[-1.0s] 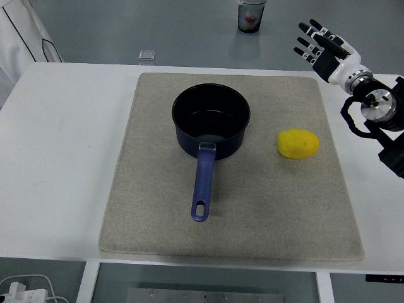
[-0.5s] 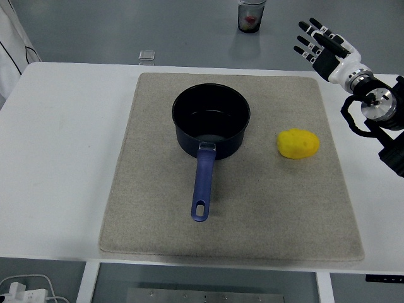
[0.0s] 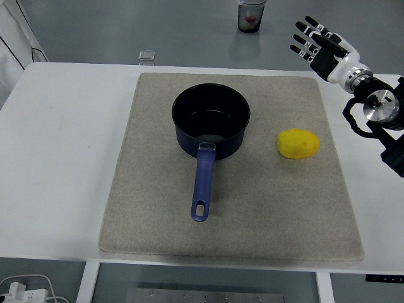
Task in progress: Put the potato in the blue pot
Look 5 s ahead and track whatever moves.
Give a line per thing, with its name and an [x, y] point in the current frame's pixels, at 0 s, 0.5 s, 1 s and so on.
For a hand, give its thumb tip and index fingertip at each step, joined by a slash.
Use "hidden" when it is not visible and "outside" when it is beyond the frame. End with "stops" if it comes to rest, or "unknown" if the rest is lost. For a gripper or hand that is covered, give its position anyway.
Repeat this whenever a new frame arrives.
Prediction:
black and white robot hand: [297, 25]/[307, 18] [287, 33]/[298, 21] [284, 57]/[294, 35] [282, 80]/[287, 50] [284, 98]/[281, 63] [298, 121]/[288, 84] [310, 146]/[291, 109] [304, 158]/[287, 119] [298, 164]/[283, 125] [297, 163]/[283, 127] [296, 158]/[285, 129]

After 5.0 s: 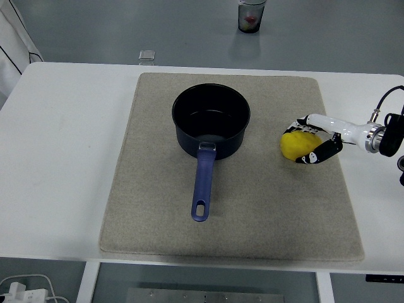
yellow potato: [301, 146] [299, 113] [272, 82] [225, 89] [206, 103] [194, 118] stops
black and white robot hand: [297, 161]/[285, 132] [294, 128]/[283, 99] [268, 99]/[256, 67] [223, 105]/[209, 74] [205, 119]/[191, 86] [204, 121]/[185, 86] [221, 97]/[207, 57] [241, 71]/[239, 37] [267, 54]/[275, 32] [287, 52]/[296, 42] [309, 54]/[318, 48]

